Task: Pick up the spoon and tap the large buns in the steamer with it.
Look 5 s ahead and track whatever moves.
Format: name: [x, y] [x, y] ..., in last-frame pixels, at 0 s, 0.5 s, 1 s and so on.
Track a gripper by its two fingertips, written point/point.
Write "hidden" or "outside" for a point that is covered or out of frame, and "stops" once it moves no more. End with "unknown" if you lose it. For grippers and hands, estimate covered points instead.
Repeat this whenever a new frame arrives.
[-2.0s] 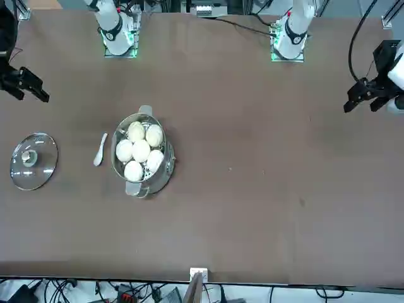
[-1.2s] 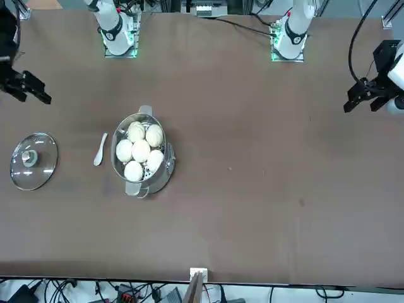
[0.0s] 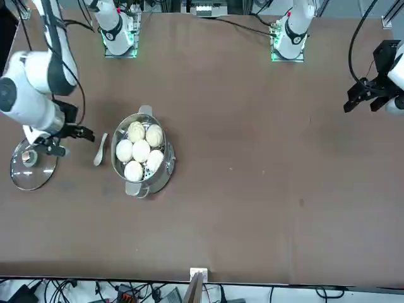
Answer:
left gripper: [93, 141]/[75, 138] [104, 145]/[87, 141] [108, 148]/[93, 143] [110, 149]/[95, 145] [110, 149]/[96, 145] [110, 148]/[96, 145] [110, 148]/[96, 145] [110, 148]/[96, 145] [110, 148]/[97, 145] [109, 148]/[98, 145] [108, 147]/[101, 146]

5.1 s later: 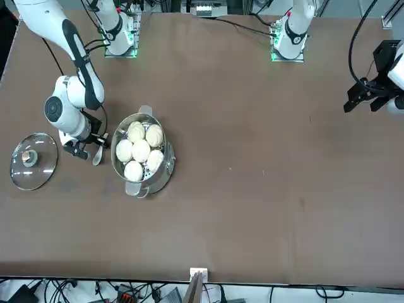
white spoon: [100, 150] [100, 150] [94, 148] [89, 142] [94, 133] [116, 129] [130, 134] [137, 141] stops
left gripper: [107, 147]/[102, 146] [107, 147]/[102, 146] [102, 145]/[97, 144] [97, 137]/[91, 136] [102, 127]/[96, 126] [124, 123]/[117, 122] [138, 126]/[132, 125] [145, 132]/[139, 131] stops

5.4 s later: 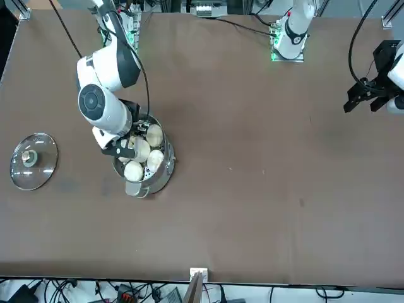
white spoon: [136, 144] [138, 145] [135, 142] [137, 145] [126, 141] [114, 137] [103, 133] [82, 138] [83, 151] [90, 153] [93, 153]
left gripper: [146, 135]/[140, 134] [147, 136]/[141, 135] [145, 133]/[139, 132] [146, 135]/[141, 134] [135, 132]/[129, 132] [123, 129]/[118, 129] [112, 126]/[106, 126] [92, 131]/[86, 133] [92, 145]/[88, 146] [98, 147]/[94, 149] [100, 148]/[97, 149]

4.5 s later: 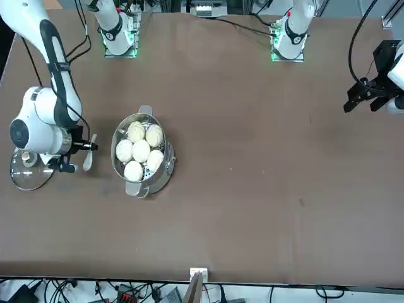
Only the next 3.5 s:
left gripper: [98, 147]/[94, 149] [100, 148]/[97, 149] [103, 148]/[99, 150] [104, 147]/[99, 150] [105, 150]/[97, 150] [93, 153]/[79, 152] [65, 146]/[43, 146] [48, 126]/[22, 126]

